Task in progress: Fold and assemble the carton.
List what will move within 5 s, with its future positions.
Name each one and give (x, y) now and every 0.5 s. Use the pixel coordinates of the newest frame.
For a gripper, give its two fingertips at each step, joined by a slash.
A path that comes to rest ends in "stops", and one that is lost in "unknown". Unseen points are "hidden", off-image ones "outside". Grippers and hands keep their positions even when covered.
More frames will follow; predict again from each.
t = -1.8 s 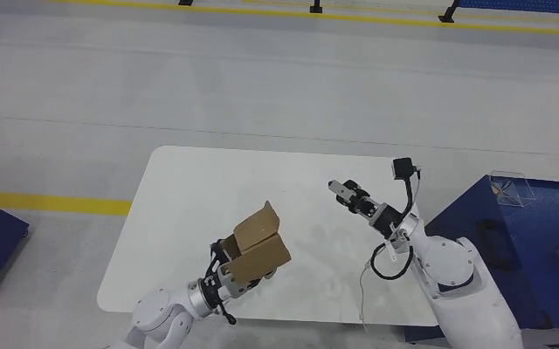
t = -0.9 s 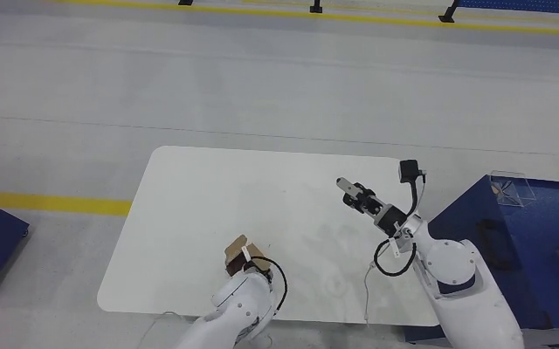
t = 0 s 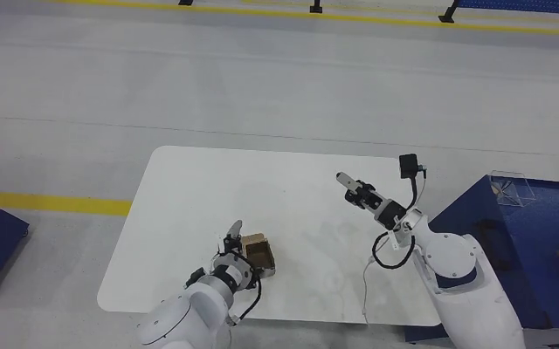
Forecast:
brown cardboard carton: (257, 257) (257, 257) (257, 258) (259, 258) (261, 257) (262, 257) (262, 257) (261, 257) (257, 251) (252, 245) (249, 241)
robot's left gripper: (269, 270)/(238, 219) (268, 267)/(238, 216) (195, 277)/(224, 237) (208, 284)/(241, 249) (215, 288)/(250, 255) (222, 286)/(255, 252) (223, 286)/(257, 251) (218, 277)/(243, 236) (224, 273)/(238, 227) (227, 276)/(241, 230) (226, 277)/(241, 231)
robot's right gripper: (338, 175)/(349, 188) (337, 177)/(348, 190) (288, 235)/(329, 224) (265, 248)/(305, 235) (264, 242)/(304, 230) (271, 224)/(310, 217) (268, 248)/(306, 234) (267, 249)/(302, 228) (274, 271)/(304, 243) (270, 241)/(306, 222) (267, 217)/(305, 206)

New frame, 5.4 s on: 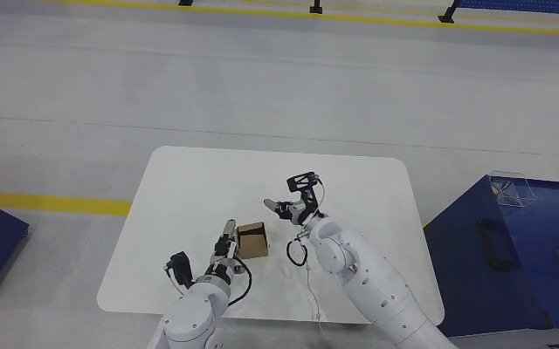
brown cardboard carton: (251, 241) (251, 241) (249, 242) (245, 241) (248, 238) (252, 236) (257, 236) (262, 237) (264, 237) (263, 238) (260, 242)
robot's left gripper: (237, 263)/(232, 218) (247, 263)/(231, 224) (237, 259)/(215, 227) (220, 251)/(199, 222) (219, 239)/(198, 216) (243, 244)/(228, 215) (216, 234)/(198, 203) (244, 247)/(238, 211) (249, 257)/(234, 220) (249, 263)/(250, 227) (247, 263)/(250, 229)
robot's right gripper: (263, 202)/(303, 190) (253, 215)/(292, 191) (244, 228)/(281, 199) (244, 231)/(279, 202) (243, 232)/(278, 202) (269, 208)/(308, 186) (273, 224)/(310, 202) (273, 215)/(310, 195) (274, 213)/(311, 194) (263, 224)/(297, 196) (269, 206)/(307, 182)

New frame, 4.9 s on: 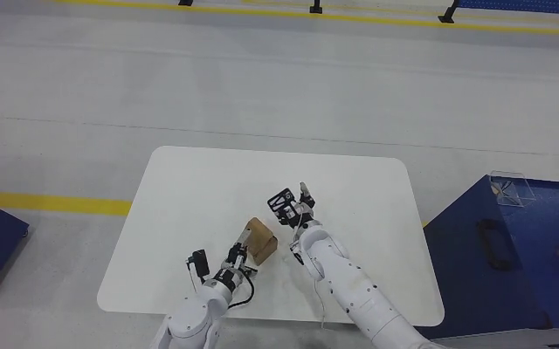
robot's left gripper: (252, 265)/(248, 228) (245, 258)/(251, 236) (246, 254)/(251, 236) stops
robot's right gripper: (269, 209)/(306, 184) (264, 210)/(303, 185) (263, 218)/(299, 190) (260, 223)/(295, 195) (260, 222)/(295, 195) (265, 219)/(301, 193) (262, 223)/(297, 196) (262, 225)/(296, 197) (261, 225)/(295, 197) (261, 225)/(295, 197) (261, 220)/(297, 193)

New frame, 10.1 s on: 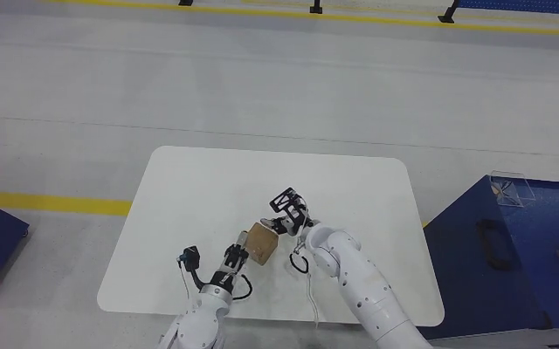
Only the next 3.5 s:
brown cardboard carton: (261, 243) (260, 243) (260, 243) (266, 244) (273, 245) (277, 259) (266, 264) (266, 264)
robot's left gripper: (241, 247)/(246, 230) (227, 247)/(239, 225) (231, 238)/(275, 263) (242, 235)/(275, 257) (257, 239)/(278, 251) (260, 267)/(274, 254) (236, 247)/(271, 244) (265, 250)/(272, 252)
robot's right gripper: (260, 222)/(294, 196) (259, 225)/(293, 197) (265, 219)/(300, 194) (265, 219)/(300, 195) (287, 200)/(326, 183) (293, 200)/(333, 185) stops

